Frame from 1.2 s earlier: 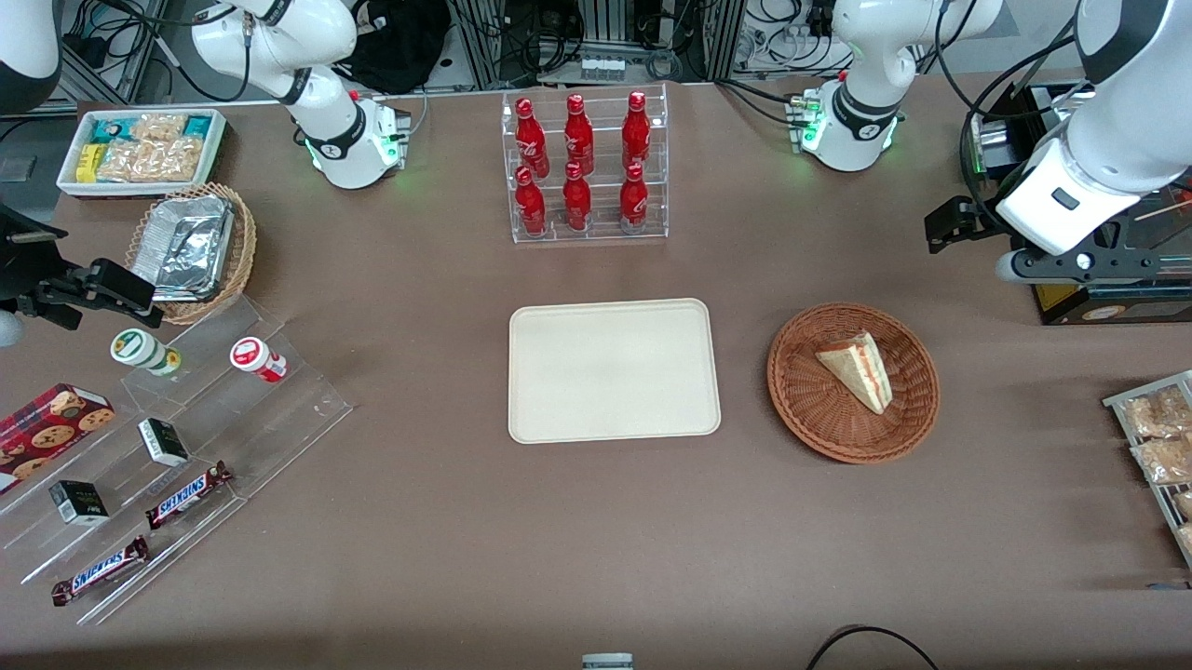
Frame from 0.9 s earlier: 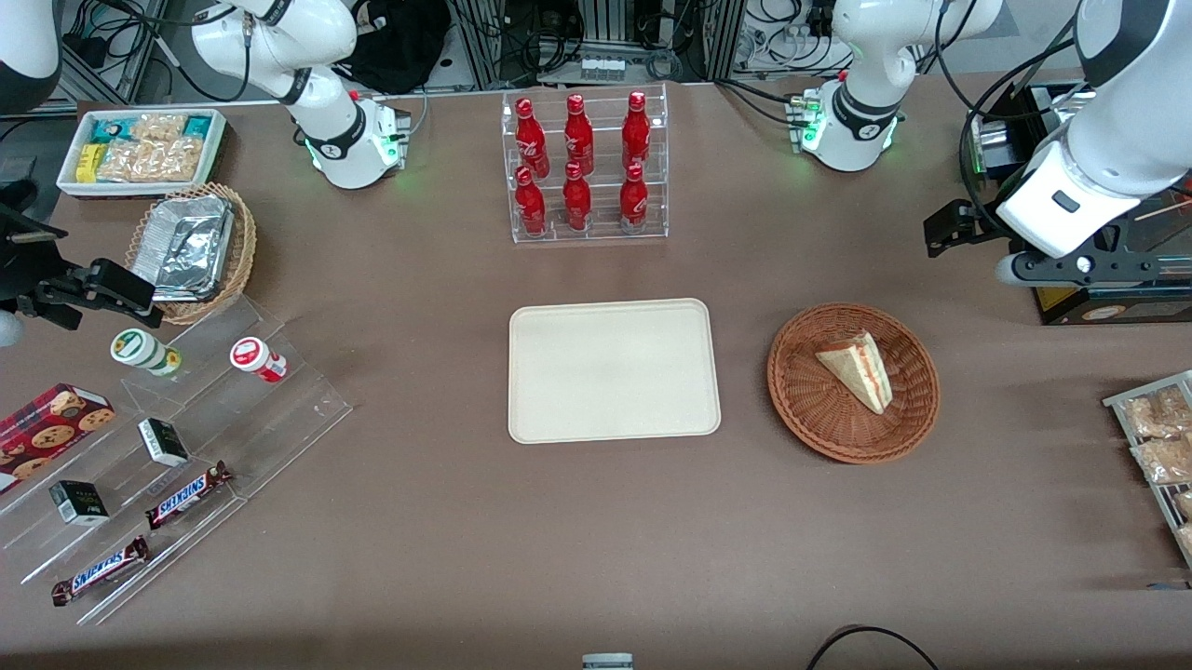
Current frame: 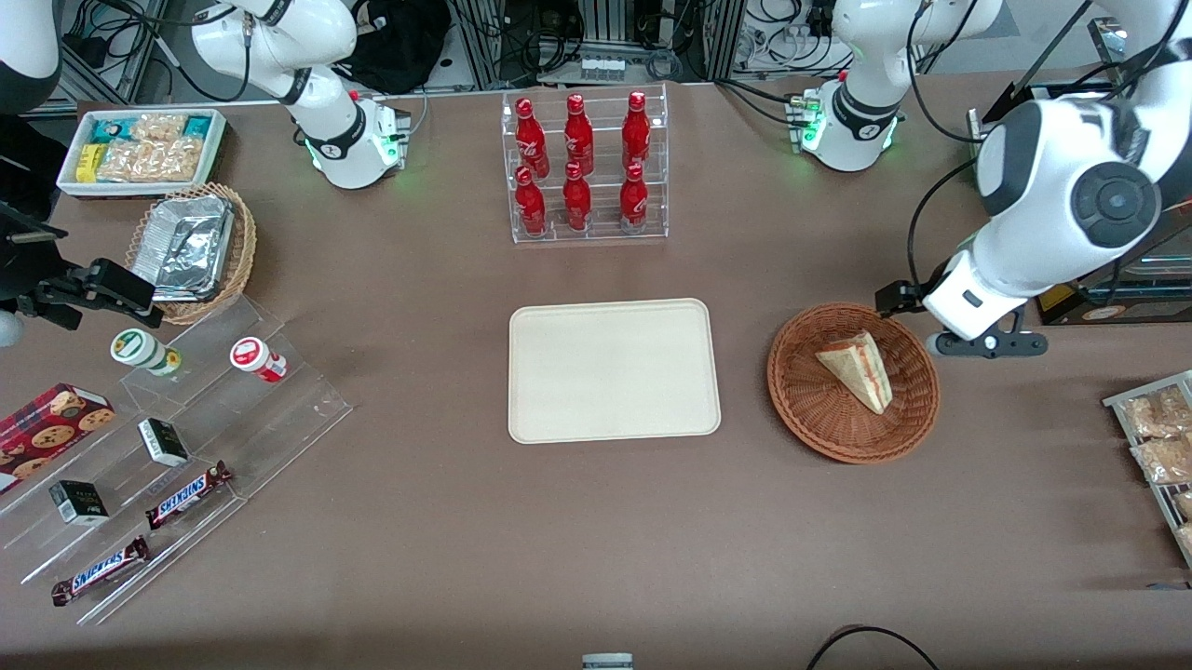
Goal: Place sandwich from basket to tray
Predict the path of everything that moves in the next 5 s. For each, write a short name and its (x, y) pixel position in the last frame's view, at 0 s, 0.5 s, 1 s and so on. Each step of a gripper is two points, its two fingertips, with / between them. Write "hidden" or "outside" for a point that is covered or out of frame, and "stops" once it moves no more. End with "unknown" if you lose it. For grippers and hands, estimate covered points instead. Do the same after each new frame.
triangular sandwich: (859, 369) (859, 369) (859, 369) (859, 369) (859, 369) (859, 369) (850, 362) (837, 352) (746, 363) (675, 370) (636, 373)
gripper: (887, 312)/(949, 311) (866, 333)/(921, 328) (864, 350)/(908, 324) (853, 363)/(885, 328) (845, 366)/(876, 331) (844, 362)/(864, 341) (855, 352)/(863, 343) (830, 329)/(837, 324) (734, 331)/(742, 329) (662, 339)/(670, 337) (627, 349)/(635, 347)

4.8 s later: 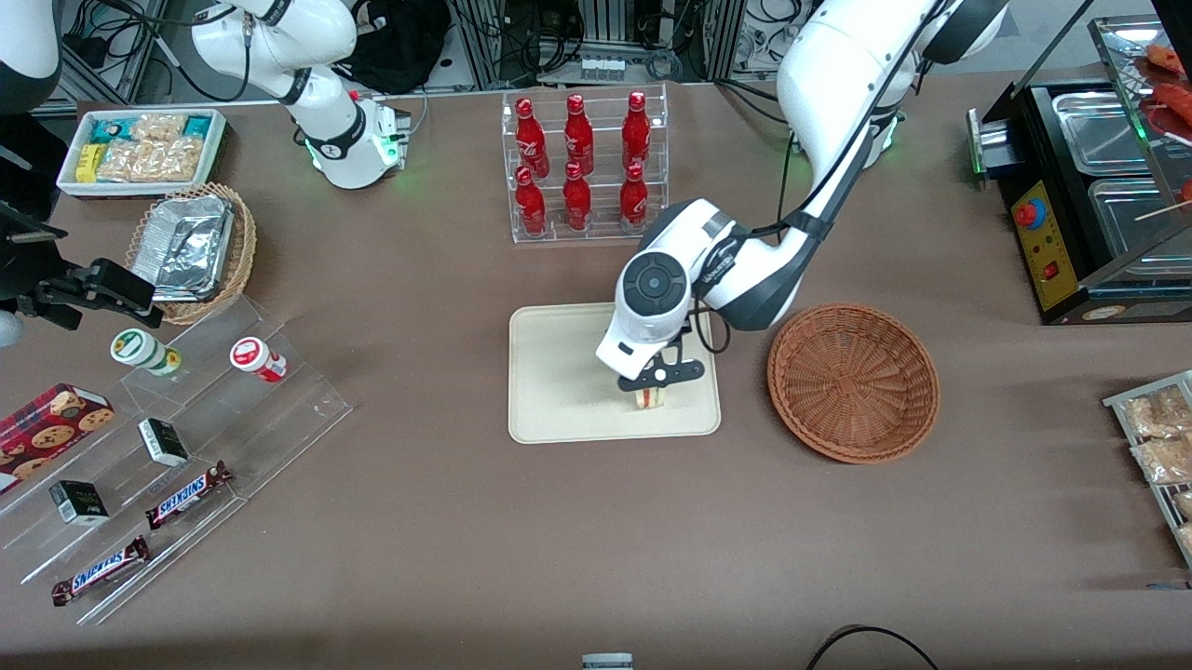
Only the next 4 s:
triangular sandwich: (648, 372) (624, 374) (613, 374) stops
gripper: (644, 343)/(652, 342) (617, 348)/(625, 347) (609, 349)/(619, 347) (594, 350)/(634, 342) (643, 347)/(698, 331) (747, 364)/(805, 350) (847, 327)/(912, 319) (916, 285)/(985, 282) (963, 252)/(1037, 252)

